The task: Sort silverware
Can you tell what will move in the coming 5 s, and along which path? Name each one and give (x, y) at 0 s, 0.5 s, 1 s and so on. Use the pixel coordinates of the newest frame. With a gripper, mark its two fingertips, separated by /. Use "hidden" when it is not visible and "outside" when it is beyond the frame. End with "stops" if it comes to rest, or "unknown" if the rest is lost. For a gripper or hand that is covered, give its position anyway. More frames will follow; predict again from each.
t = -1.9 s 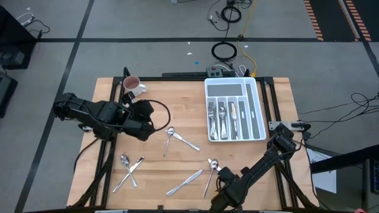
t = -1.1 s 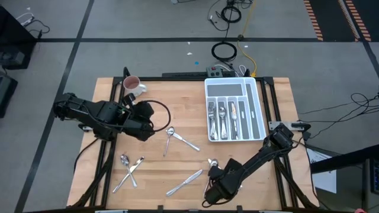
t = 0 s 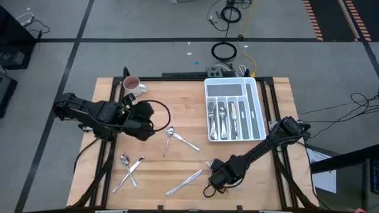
silver table knife: (224, 175) (221, 165) (219, 158) (215, 150) (219, 139) (227, 126) (233, 116) (233, 117) stops
large silver spoon: (211, 175) hidden hidden (210, 163) (208, 161) (206, 161) stops
robot's right gripper: (223, 175)/(223, 175) (221, 168)/(221, 168) (219, 158)/(219, 158) (217, 150)/(217, 150) (216, 138)/(216, 138) (222, 130)/(222, 130) (233, 117)/(233, 117) stops

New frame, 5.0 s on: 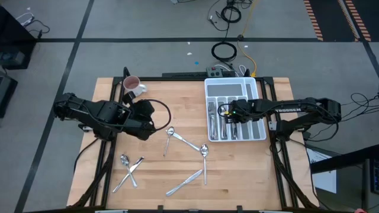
silver spoon: (169, 140) (169, 140) (169, 140) (169, 140) (169, 140) (168, 140) (167, 140) (174, 140) (187, 148) (180, 155) (172, 151)
robot's left gripper: (150, 106)/(152, 111) (150, 106)/(152, 111) (157, 115)/(160, 119) (163, 123)/(166, 125) (164, 135)/(170, 138) (168, 136)/(176, 139) (168, 134)/(168, 135) (172, 136)/(172, 136) (193, 145)/(193, 145) (180, 155)/(180, 155) (171, 153)/(171, 153)
robot's right gripper: (233, 119)/(235, 119) (217, 113)/(219, 112) (217, 133)/(219, 131) (226, 150)/(228, 148) (229, 155)/(231, 153) (230, 156)/(232, 154) (229, 158)/(231, 156) (227, 154)/(229, 152) (224, 143)/(226, 140) (215, 131)/(219, 124) (207, 115)/(210, 107)

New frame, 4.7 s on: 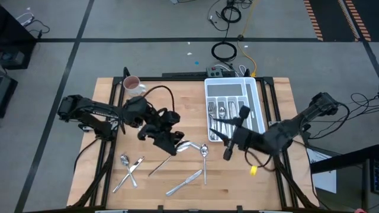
silver spoon: (172, 156) (172, 148) (175, 146) (181, 146) (183, 142) (183, 142) (182, 142) (188, 139) (189, 135) (209, 113) (234, 95)
robot's left gripper: (175, 156)/(175, 156) (174, 150)/(174, 150) (177, 143)/(177, 143) (184, 147)/(184, 147) (185, 143)/(185, 143) (185, 143)/(185, 143) (185, 142)/(185, 142) (186, 141)/(186, 141) (193, 142)/(189, 141) (191, 139)/(186, 137) (195, 129)/(190, 127)
robot's right gripper: (210, 127)/(214, 119) (202, 116)/(205, 108) (203, 126)/(204, 117) (202, 130)/(202, 121) (201, 132)/(200, 123) (195, 132)/(194, 123) (195, 132)/(194, 125) (194, 128)/(194, 128) (194, 128)/(194, 128) (219, 103)/(219, 103) (245, 85)/(245, 85)

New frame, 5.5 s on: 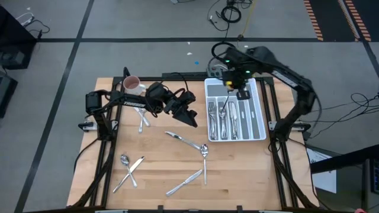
silver spoon: (227, 101) (227, 107) (226, 114) (226, 118) (224, 119) stops
robot's left gripper: (196, 128)/(192, 126) (197, 127)/(192, 126) (197, 126)/(192, 125) (197, 126)/(192, 125) (197, 126)/(192, 125) (199, 128)/(195, 127) (206, 84)/(201, 84) (165, 59)/(167, 61) (136, 89)/(140, 89) (144, 107)/(149, 106) (143, 112)/(148, 112)
robot's right gripper: (232, 87)/(232, 87) (231, 99)/(231, 99) (229, 105)/(229, 105) (225, 110)/(225, 110) (222, 108)/(221, 107) (222, 105)/(221, 102) (232, 91)/(230, 87) (263, 108)/(261, 103) (253, 109)/(251, 106) (243, 114)/(241, 111) (242, 115)/(240, 112)

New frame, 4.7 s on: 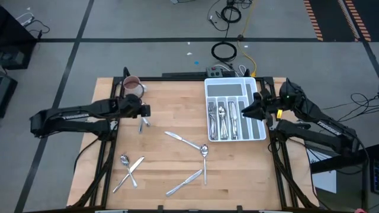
silver spoon: (143, 116) (143, 116) (143, 116) (143, 116) (143, 116) (147, 116) (156, 116) (173, 111) (190, 106) (210, 108) (221, 111)
robot's left gripper: (143, 110)/(149, 110) (141, 112)/(147, 112) (138, 103)/(143, 102) (141, 99)/(146, 99) (140, 104)/(145, 104) (147, 105)/(148, 106) (152, 107)/(152, 107) (170, 98)/(170, 98) (186, 94)/(186, 94) (207, 96)/(207, 96) (220, 99)/(220, 99)

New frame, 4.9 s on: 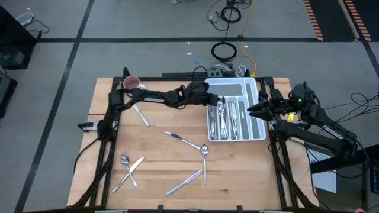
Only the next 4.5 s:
silver spoon: (221, 111) (221, 111) (222, 115) (223, 118) (224, 120) stops
robot's left gripper: (219, 99)/(219, 99) (218, 101)/(218, 101) (218, 105)/(218, 105) (220, 108)/(220, 108) (220, 110)/(220, 111) (220, 113)/(222, 113) (217, 111)/(219, 113) (171, 133)/(173, 136) (135, 162)/(138, 162) (119, 156)/(122, 158)

